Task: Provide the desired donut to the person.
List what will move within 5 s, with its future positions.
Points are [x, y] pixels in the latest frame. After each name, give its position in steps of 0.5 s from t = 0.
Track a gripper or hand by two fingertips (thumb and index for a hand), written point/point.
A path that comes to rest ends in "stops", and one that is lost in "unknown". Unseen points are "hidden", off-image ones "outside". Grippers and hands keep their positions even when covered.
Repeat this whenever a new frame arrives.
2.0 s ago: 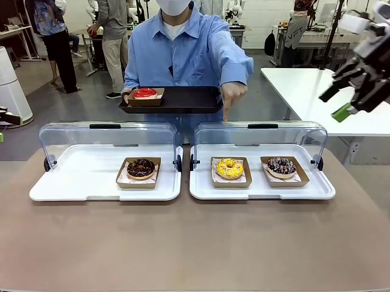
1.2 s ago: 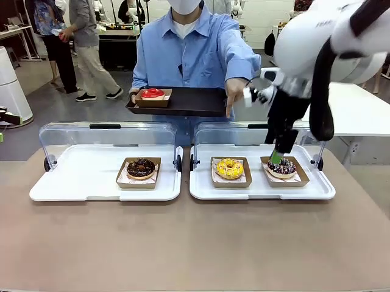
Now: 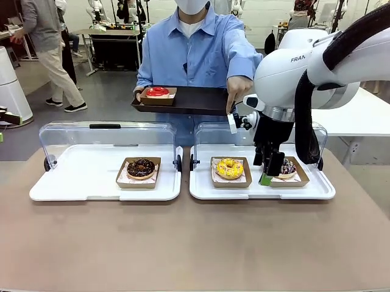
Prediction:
robot's right gripper: [257, 167]/[263, 185] [255, 169]/[261, 187] [243, 179]/[247, 197] [240, 177]/[242, 195] [241, 177]/[243, 195] [248, 175]/[251, 194] [244, 173]/[247, 192] stops

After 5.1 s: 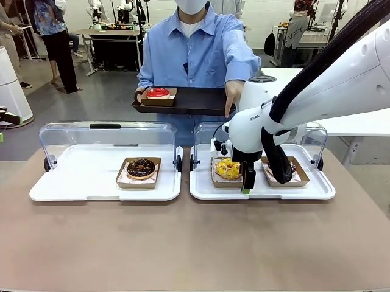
yellow donut in paper box: [231, 172] [231, 172] [231, 172] [231, 172] [230, 172] [233, 170] [245, 157] [248, 133] [246, 117] stops
black serving tray: [185, 100] [185, 100] [185, 101] [184, 102] [184, 102] [183, 102] [182, 102] [184, 100] [188, 97] [185, 103] [182, 110]
red donut in paper box: [159, 96] [160, 96] [160, 97] [159, 97] [159, 97] [158, 97] [158, 97] [160, 96] [162, 92] [155, 98] [149, 105]
hand on the left: [140, 102]/[144, 106] [141, 102]/[145, 106] [140, 102]/[145, 106] [140, 102]/[144, 107] [140, 103]/[144, 107] [139, 103]/[143, 107] [138, 102]/[143, 106] [141, 101]/[145, 105] [142, 98]/[146, 102] [133, 104]/[136, 108] [125, 112]/[129, 116]
hand on the right: [227, 100]/[227, 117] [227, 100]/[227, 117] [227, 100]/[227, 117] [227, 100]/[227, 117] [227, 99]/[227, 116] [229, 99]/[229, 115] [235, 98]/[234, 110] [236, 96]/[236, 107] [235, 92]/[237, 103] [238, 96]/[244, 107] [238, 100]/[245, 113]
robot's right gripper: [242, 175]/[244, 193] [243, 182]/[244, 192] [243, 187]/[243, 188] [243, 188]/[243, 188] [243, 187]/[243, 187] [242, 184]/[242, 184] [264, 167]/[265, 168] [268, 130]/[268, 130] [265, 125]/[265, 126] stops

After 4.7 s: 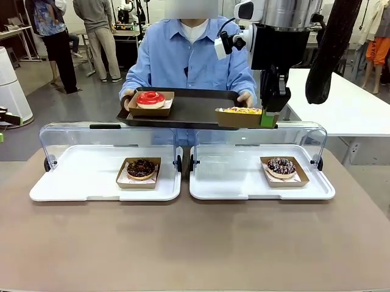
yellow donut in paper box: [246, 117] [246, 117] [239, 103] [232, 89] [217, 93] [210, 96] [204, 103] [204, 105] [203, 107] [202, 107] [203, 103]
black serving tray: [183, 108] [182, 111] [181, 111] [180, 110] [180, 110] [179, 109] [177, 109] [176, 110] [175, 110] [175, 110] [177, 106]
red donut in paper box: [151, 103] [148, 107] [148, 107] [149, 106] [148, 106] [147, 106] [146, 105] [144, 105] [143, 106] [143, 106] [145, 103]
hand on the left: [127, 109]/[131, 114] [124, 114]/[128, 118] [124, 114]/[128, 118] [124, 113]/[129, 117] [123, 113]/[128, 117] [122, 113]/[127, 117] [121, 113]/[126, 117] [120, 113]/[124, 117] [119, 113]/[124, 117] [119, 113]/[123, 117] [122, 110]/[126, 114]
hand on the right: [238, 100]/[246, 112] [238, 100]/[245, 113] [238, 101]/[242, 114] [238, 102]/[239, 114] [239, 100]/[239, 114] [239, 100]/[237, 114] [237, 99]/[236, 114] [236, 98]/[235, 113] [235, 98]/[234, 114] [234, 98]/[233, 113] [235, 95]/[233, 110]
robot's right gripper: [266, 125]/[266, 125] [266, 125]/[266, 125] [265, 124]/[265, 125] [251, 98]/[251, 99] [231, 100]/[231, 100] [223, 103]/[223, 103] [217, 110]/[217, 110] [217, 101]/[220, 114] [217, 101]/[220, 113] [217, 99]/[221, 113] [227, 95]/[232, 109]

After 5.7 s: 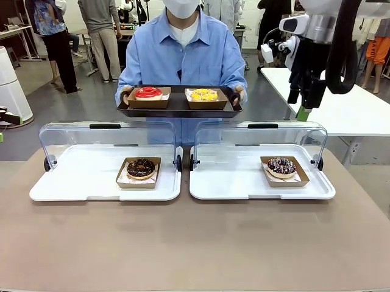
yellow donut in paper box: [206, 98] [227, 91] [248, 84] [258, 77] [256, 75] [274, 76] [297, 84] [312, 90] [318, 93] [322, 96] [322, 96]
black serving tray: [180, 101] [207, 96] [235, 90] [254, 85] [259, 83] [279, 84] [303, 92] [319, 98] [325, 101] [329, 104] [329, 104]
red donut in paper box: [149, 97] [187, 94] [224, 91] [253, 88] [264, 87] [289, 89] [312, 97] [328, 103] [333, 106] [338, 109] [338, 109]
hand on the left: [127, 103]/[131, 108] [167, 98]/[173, 105] [207, 92]/[215, 102] [244, 89]/[250, 100] [262, 88]/[266, 98] [285, 94]/[288, 100] [312, 102]/[313, 107] [331, 109]/[333, 114] [338, 112]/[342, 119] [343, 115]/[349, 122] [342, 115]/[348, 122]
hand on the right: [236, 89]/[235, 104] [239, 84]/[243, 93] [241, 78]/[251, 82] [242, 71]/[252, 73] [239, 68]/[247, 71] [257, 69]/[265, 72] [277, 76]/[286, 79] [292, 82]/[301, 85] [299, 85]/[307, 88] [304, 87]/[311, 90] [304, 87]/[311, 90]
robot's right gripper: [292, 104]/[300, 119] [288, 107]/[296, 123] [288, 107]/[296, 123] [288, 107]/[296, 123] [288, 107]/[296, 123] [283, 101]/[300, 109] [321, 91]/[340, 100] [357, 98]/[371, 108] [366, 110]/[375, 119] stops

